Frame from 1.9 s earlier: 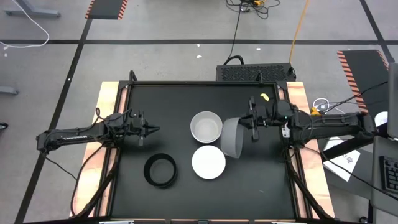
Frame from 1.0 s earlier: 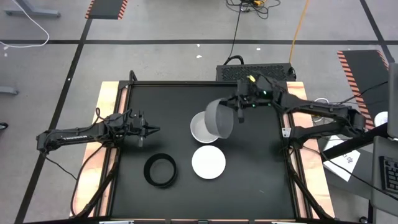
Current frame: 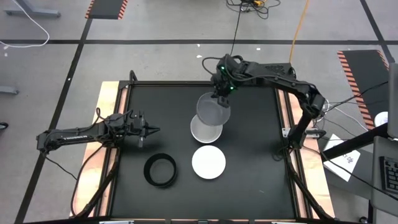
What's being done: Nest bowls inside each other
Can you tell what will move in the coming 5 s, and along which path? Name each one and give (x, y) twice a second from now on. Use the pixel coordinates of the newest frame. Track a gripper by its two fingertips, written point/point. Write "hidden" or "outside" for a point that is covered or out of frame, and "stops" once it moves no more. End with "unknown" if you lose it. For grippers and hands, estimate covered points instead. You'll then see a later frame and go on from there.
gray bowl: (213, 109) (215, 113) (210, 114) (207, 115) (204, 116) (202, 118) (204, 120) (208, 125) stops
right gripper: (212, 97)/(212, 95) (211, 101)/(211, 99) (205, 101)/(205, 100) (204, 103)/(204, 101) (204, 105)/(205, 103) (205, 107)/(205, 105) (207, 109)/(207, 107) (211, 114)/(212, 112) stops

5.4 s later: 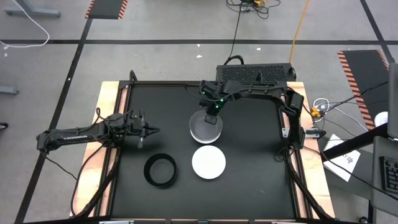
right gripper: (209, 114)/(210, 113) (209, 116)/(210, 114) (209, 114)/(210, 113) (208, 119)/(208, 118) (208, 119)/(208, 118) (208, 119)/(208, 118) (208, 121)/(208, 115) (212, 120)/(212, 116) (216, 119)/(215, 116) (220, 119)/(219, 116) (221, 126)/(220, 124)

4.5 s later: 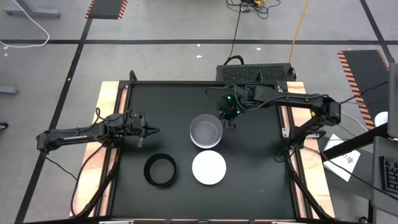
left gripper: (160, 131)/(160, 129) (160, 131)/(160, 129) (160, 131)/(160, 129) (160, 131)/(160, 129) (159, 133)/(159, 131) (158, 138)/(158, 137) (157, 142)/(158, 141) (158, 142)/(158, 141) (154, 144)/(155, 142) (151, 154)/(157, 149) (151, 157)/(157, 152)
right gripper: (220, 119)/(219, 116) (221, 126)/(220, 124) (224, 133)/(224, 132) (236, 135)/(236, 134) (239, 137)/(239, 136) stops

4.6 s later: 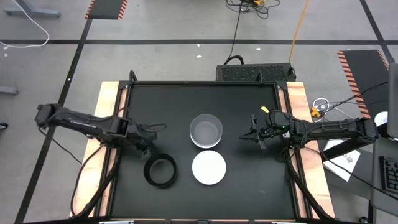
black bowl: (160, 170) (160, 170) (160, 169) (161, 168) (163, 164) (165, 161) (165, 156) (167, 154) (174, 144) (181, 133) (191, 127)
left gripper: (150, 157)/(158, 151) (152, 157)/(157, 152) (153, 157)/(156, 154) (155, 155)/(156, 153) (159, 150)/(160, 148) (162, 145)/(163, 143) (165, 140)/(165, 138) (165, 138)/(165, 136) (173, 127)/(173, 126) (180, 117)/(181, 115) (191, 111)/(191, 110)

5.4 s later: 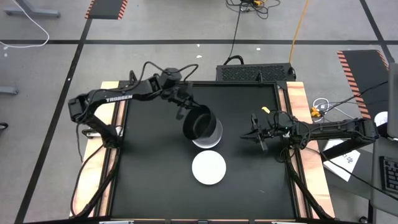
black bowl: (200, 123) (203, 122) (205, 122) (205, 127) (205, 132) stops
left gripper: (200, 108)/(200, 106) (201, 109)/(202, 107) (201, 110)/(202, 108) (201, 115)/(202, 113) (202, 121)/(202, 119) (201, 122)/(201, 121) (201, 124)/(201, 122) (201, 125)/(202, 121) (199, 124)/(200, 118) (193, 119)/(193, 115) (187, 114)/(187, 112)

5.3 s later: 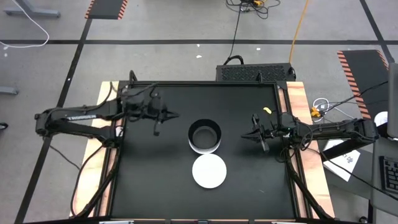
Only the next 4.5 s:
left gripper: (180, 116)/(180, 114) (172, 117)/(172, 116) (165, 118)/(165, 117) (158, 117)/(158, 116) (152, 115)/(152, 114) (152, 117)/(152, 116) (155, 119)/(155, 117) (157, 121)/(157, 119) stops

